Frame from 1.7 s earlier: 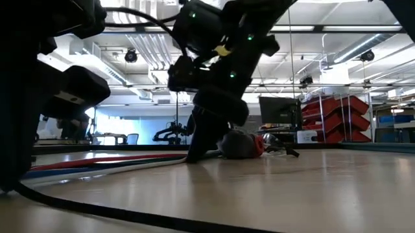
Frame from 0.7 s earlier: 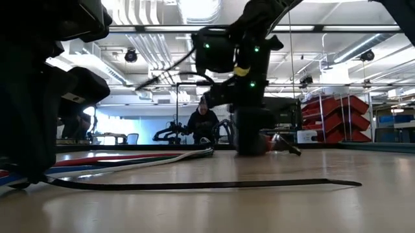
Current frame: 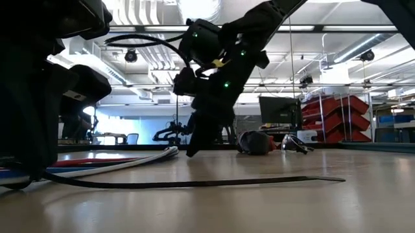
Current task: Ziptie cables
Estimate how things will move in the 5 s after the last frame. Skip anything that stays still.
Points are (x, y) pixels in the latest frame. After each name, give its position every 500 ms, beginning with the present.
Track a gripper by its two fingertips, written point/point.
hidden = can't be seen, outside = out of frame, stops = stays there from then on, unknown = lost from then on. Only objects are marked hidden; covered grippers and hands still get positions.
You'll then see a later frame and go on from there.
black zip tie: (162, 185) (140, 181) (126, 179) (128, 180) (130, 179) (137, 178) (137, 178) (145, 178) (156, 178) (156, 177) (152, 177)
left gripper: (34, 177)/(41, 173) (43, 174)/(49, 170) (45, 173)/(53, 170) (45, 173)/(52, 169) (51, 161)/(58, 156) (64, 138)/(76, 134) (55, 169)/(73, 165) (45, 181)/(65, 176) (29, 167)/(44, 163) (35, 140)/(47, 137) (43, 155)/(57, 151)
right gripper: (187, 155)/(191, 157) (150, 160)/(153, 162) (146, 139)/(150, 142) (111, 160)/(116, 166) (84, 177)/(89, 184) stops

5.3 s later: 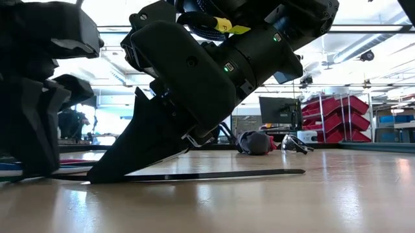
black zip tie: (149, 177) (148, 177) (146, 177) (137, 177) (132, 178) (115, 175) (114, 175) (148, 180) (148, 180) stops
left gripper: (38, 176)/(53, 172) (20, 173)/(37, 169) (17, 174)/(32, 170) (4, 179)/(15, 175) (0, 178)/(8, 174) (1, 178)/(10, 174) (3, 178)/(12, 174) stops
right gripper: (87, 177)/(91, 183) (87, 177)/(91, 183) (87, 177)/(91, 183) (87, 177)/(91, 183) (87, 177)/(91, 183) (97, 167)/(102, 173) (99, 160)/(104, 167) (79, 171)/(85, 178) (73, 172)/(79, 180) (63, 174)/(69, 183) (56, 176)/(63, 185)

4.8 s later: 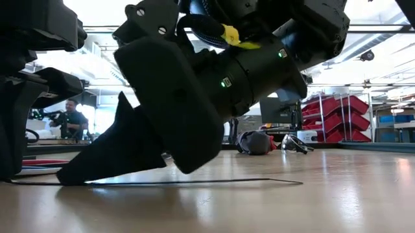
multicolored cable bundle: (65, 166) (65, 166) (64, 164) (66, 165) (68, 166) (72, 166) (75, 166) (75, 166) (75, 166) (75, 166) (91, 167)
black zip tie: (149, 183) (150, 184) (143, 182) (143, 182) (144, 183) (147, 183) (149, 183) (149, 183) (149, 183) (149, 183) (233, 185)
black slotted cable duct on base: (5, 146) (5, 146) (5, 146) (5, 146) (5, 146) (5, 146) (5, 146) (5, 146) (5, 146) (44, 148) (91, 150)
left gripper: (5, 179)/(14, 175) (5, 179)/(14, 175) (0, 179)/(8, 175) (0, 156)/(4, 150) (0, 133)/(0, 126) (50, 143)/(55, 139) (48, 140)/(53, 136) outside outside (36, 154)/(51, 153) (146, 154)/(161, 153)
right gripper: (56, 175)/(64, 185) (55, 176)/(62, 185) (58, 176)/(64, 184) (67, 176)/(74, 185) (75, 175)/(83, 185) (155, 92)/(161, 99) (220, 29)/(226, 34) (252, 22)/(258, 28) (250, 20)/(256, 27) (230, 3)/(235, 10) (228, 14)/(232, 21)

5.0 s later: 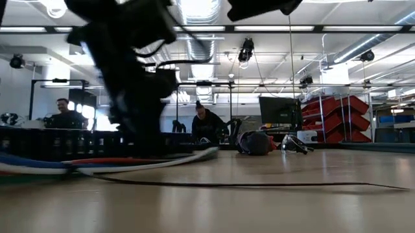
multicolored cable bundle: (91, 167) (102, 166) (113, 166) (117, 165) (118, 165) (119, 165) (165, 162) (182, 117) (195, 85) (211, 78) (201, 61)
black zip tie: (233, 185) (244, 187) (254, 190) (257, 190) (257, 191) (258, 191) (273, 187) (281, 161) (243, 124) (251, 101) (227, 89)
black slotted cable duct on base: (91, 150) (100, 151) (108, 152) stops
rolled gray and red work gloves: (256, 143) (260, 143) (264, 142) stops
left gripper: (146, 154)/(161, 153) (124, 135)/(135, 133) (103, 116)/(110, 114) (99, 116)/(106, 113) (100, 121)/(107, 117) (101, 126)/(109, 121) (113, 120)/(120, 116) (141, 95)/(148, 81) (167, 89)/(174, 68) (192, 96)/(201, 66) (201, 100)/(216, 73)
right gripper: (228, 14)/(232, 21) (232, 72)/(242, 75) (237, 130)/(252, 128) (241, 144)/(255, 142) (245, 147)/(255, 147) (248, 150)/(255, 151) (249, 128)/(255, 128) outside outside outside outside

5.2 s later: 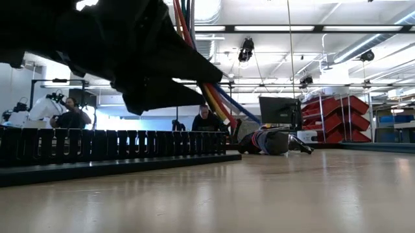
multicolored cable bundle: (196, 55) (176, 48) (123, 5) (118, 11) (95, 30) (79, 71) (78, 107) (80, 124) (85, 136) (88, 144) (90, 146)
black zip tie: (217, 84) (195, 77) (113, 81) (61, 88) hidden hidden hidden hidden hidden hidden hidden
left gripper: (205, 101)/(222, 76) (210, 90)/(213, 84) outside outside outside outside outside outside outside outside outside
right gripper: outside outside outside (182, 4)/(185, 10) (179, 27)/(183, 33) (177, 71)/(182, 76) (179, 101)/(184, 107) (185, 114)/(190, 119) (191, 122)/(196, 126) (199, 124)/(207, 127) (210, 118)/(223, 119)

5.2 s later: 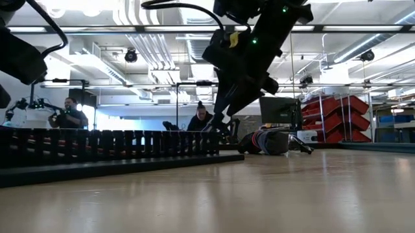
multicolored cable bundle: (91, 146) (90, 148) (89, 150) (88, 152) (89, 153) (90, 153) (91, 153) (95, 154) (97, 155) stops
left gripper: outside outside outside outside outside outside (48, 154)/(58, 153) (53, 155)/(64, 154) (55, 156)/(65, 155) (58, 156)/(68, 155) (60, 156)/(70, 155)
right gripper: (214, 115)/(229, 115) (208, 123)/(219, 124) (202, 132)/(210, 133) (196, 140)/(200, 142) (197, 140)/(201, 142) (197, 140)/(201, 142) (198, 140)/(202, 142) (200, 140)/(204, 142) (202, 141)/(206, 143) (182, 108)/(186, 112) (170, 89)/(174, 93)

